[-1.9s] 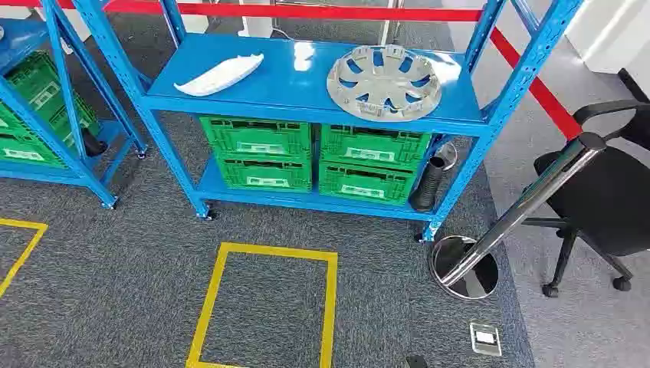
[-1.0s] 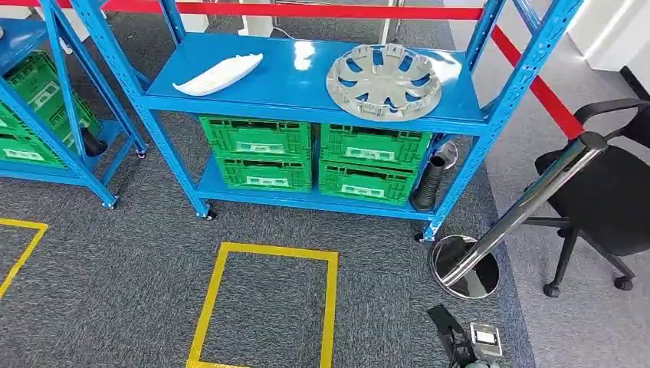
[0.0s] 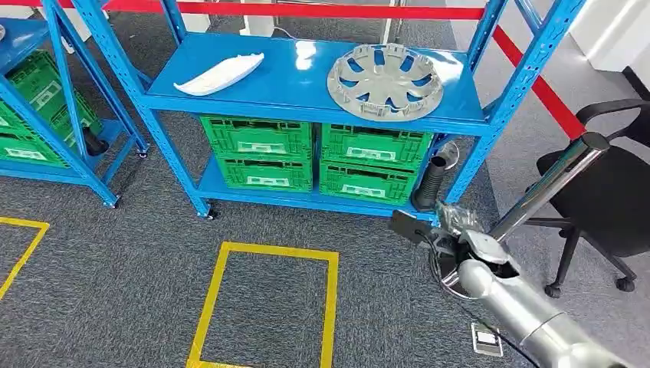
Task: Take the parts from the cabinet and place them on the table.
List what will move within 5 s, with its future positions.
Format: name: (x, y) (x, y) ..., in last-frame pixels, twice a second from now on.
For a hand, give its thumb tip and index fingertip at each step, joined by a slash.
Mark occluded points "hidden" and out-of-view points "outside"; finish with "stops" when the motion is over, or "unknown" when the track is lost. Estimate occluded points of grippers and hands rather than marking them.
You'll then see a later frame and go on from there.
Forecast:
silver plastic hubcap: (385, 82) (385, 82) (385, 82) (385, 82) (385, 82) (385, 82) (385, 82) (391, 83) (381, 85) (389, 98) (391, 109)
right robot hand: (418, 224)/(439, 202) (398, 207)/(418, 173) (377, 191)/(397, 143) (381, 180)/(405, 134) (391, 171)/(420, 131) (395, 166)/(427, 129) (393, 168)/(425, 131) (392, 170)/(424, 132) (390, 173)/(419, 135) (391, 177)/(420, 139) (391, 180)/(420, 140)

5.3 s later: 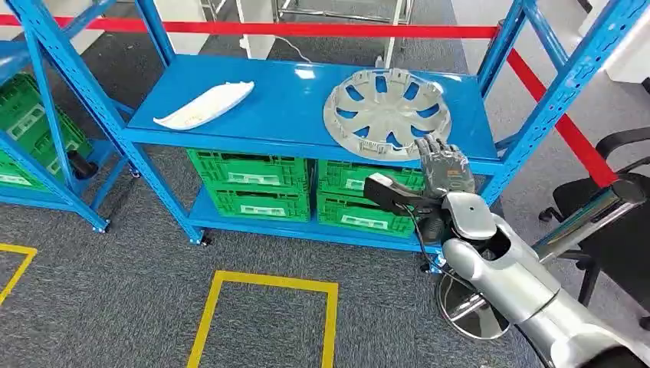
silver plastic hubcap: (387, 115) (403, 125) (400, 136) (416, 151) (413, 164) (426, 172) stops
right robot hand: (390, 181)/(418, 140) (390, 182)/(418, 144) (389, 184)/(416, 146) (389, 186)/(416, 147) (389, 188)/(416, 148) (389, 189)/(416, 150) (390, 191)/(416, 151) (390, 193)/(415, 153) (394, 197)/(417, 157) (399, 200)/(419, 161) (403, 206)/(420, 166)

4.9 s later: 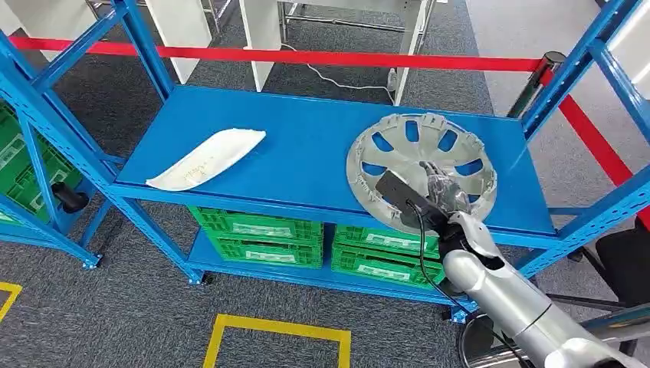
silver plastic hubcap: (421, 171) (421, 171) (423, 172) (421, 174) (373, 168) (324, 162) (281, 158) (262, 161) (262, 160) (275, 158) (289, 161)
right robot hand: (402, 203)/(420, 164) (404, 217)/(418, 178) (406, 224)/(414, 193) (403, 224)/(411, 201) (379, 223)/(389, 197) (355, 223)/(366, 193) (347, 232)/(357, 196) (401, 281)/(399, 224) (414, 297)/(413, 235) (403, 292)/(410, 232) (405, 280)/(412, 227)

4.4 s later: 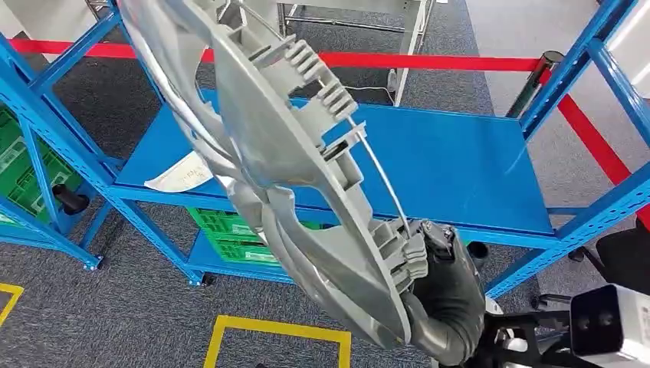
silver plastic hubcap: (272, 158) (286, 160) (300, 163) (314, 158) (321, 159) (329, 163) (337, 163) (335, 167) (333, 172) stops
right robot hand: (402, 294)/(409, 233) (404, 283)/(412, 228) (406, 271)/(414, 223) (404, 265)/(414, 217) (403, 258)/(414, 213) (405, 253)/(416, 213) (402, 250)/(415, 210) stops

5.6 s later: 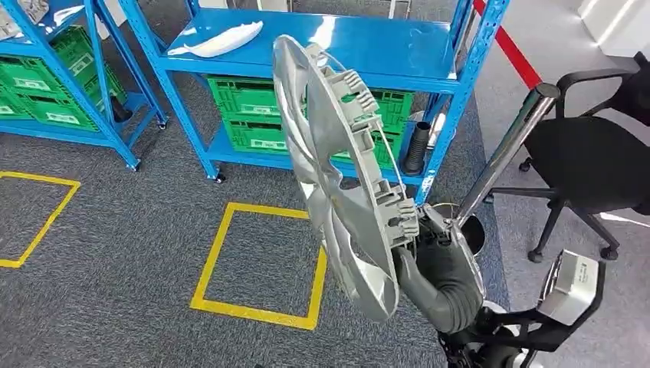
right robot hand: (398, 249)/(411, 213) (398, 248)/(411, 212) (392, 246)/(408, 211) (390, 245)/(406, 210) (389, 244)/(405, 209) (389, 242)/(407, 208) (397, 241)/(413, 208) (395, 236)/(412, 205) (396, 235)/(413, 204) stops

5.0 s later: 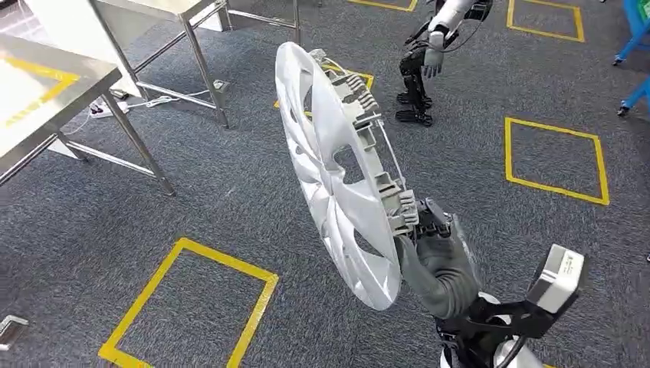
silver plastic hubcap: (342, 176) (337, 177) (335, 179) (334, 181) (335, 182) (341, 178) (341, 177) (336, 180) (334, 174) (319, 179) (303, 185)
right robot hand: (400, 238)/(415, 206) (397, 238)/(413, 206) (395, 237)/(411, 206) (393, 236)/(409, 206) (392, 234)/(408, 205) (392, 232)/(408, 204) (391, 232)/(408, 204) (393, 230)/(407, 203) (376, 226)/(390, 199) (368, 226)/(380, 200) (360, 227)/(370, 201)

